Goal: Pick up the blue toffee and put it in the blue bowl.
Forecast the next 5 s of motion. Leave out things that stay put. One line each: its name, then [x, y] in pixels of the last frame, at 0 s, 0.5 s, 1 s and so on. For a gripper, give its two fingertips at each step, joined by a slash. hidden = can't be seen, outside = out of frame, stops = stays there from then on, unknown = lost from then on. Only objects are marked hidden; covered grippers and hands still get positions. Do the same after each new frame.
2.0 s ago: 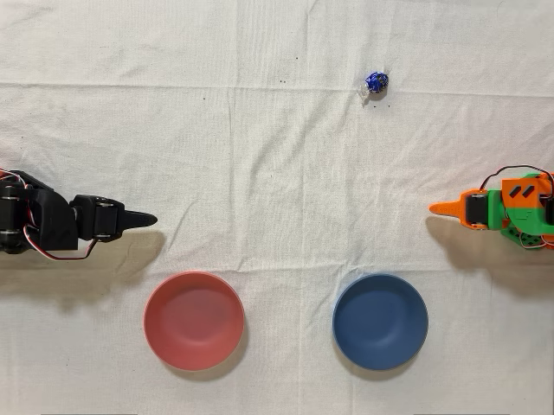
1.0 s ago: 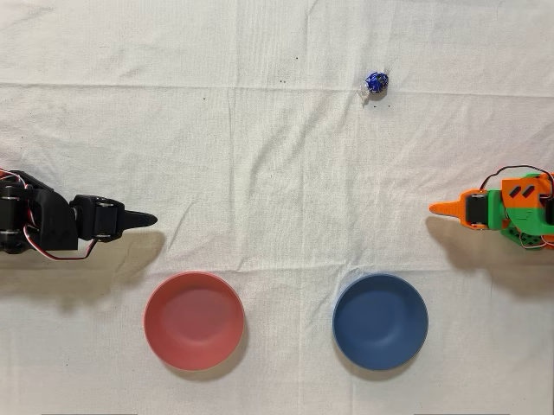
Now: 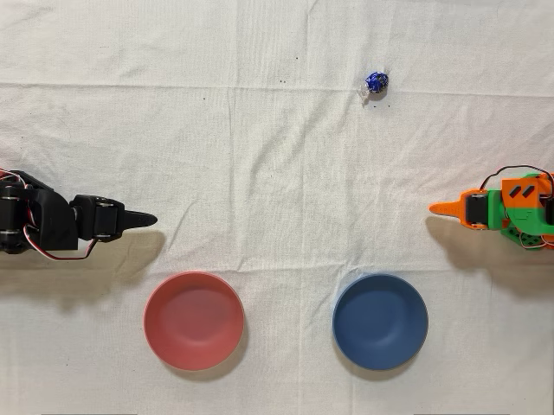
gripper: [429, 210]/[429, 210] [429, 199]/[429, 199] [423, 151]/[423, 151] [425, 94]/[425, 94] [417, 74]/[409, 59] [403, 82]/[384, 53] [379, 97]/[358, 71] [380, 97]/[360, 72] [383, 95]/[364, 70] [378, 89]/[368, 76] [378, 87]/[368, 76]

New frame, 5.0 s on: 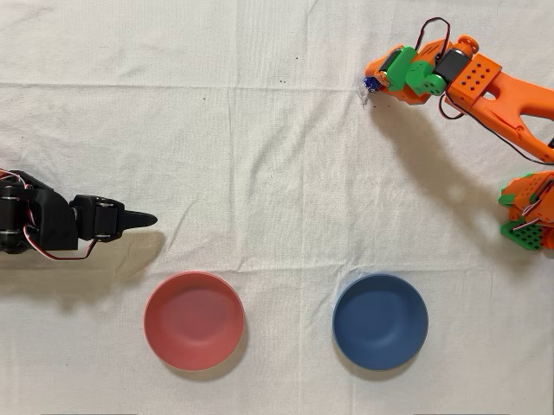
blue wrapped toffee: [373, 82] [364, 95] [338, 189] [355, 297] [385, 343] [388, 335] [354, 322] stops
gripper: [378, 87]/[368, 76] [368, 100]/[357, 90] [342, 191]/[329, 190] [356, 293]/[345, 301] [388, 347]/[380, 360] [392, 333]/[383, 344] [386, 318]/[361, 342] [386, 296]/[384, 298] [403, 235]/[403, 235] [420, 232]/[420, 232] [421, 221]/[421, 221]

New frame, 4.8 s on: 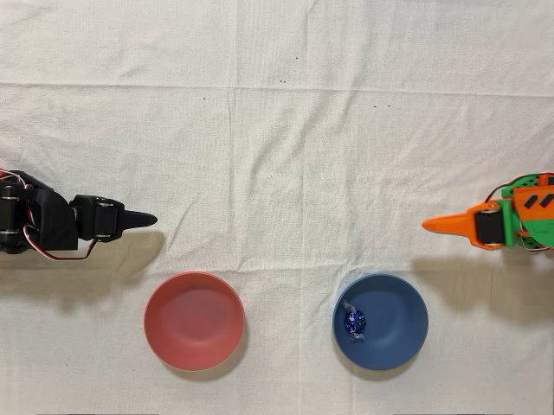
gripper: [422, 227]/[422, 227] [419, 221]/[419, 221] [415, 222]/[415, 222] [426, 220]/[426, 220] [428, 215]/[428, 215] stops

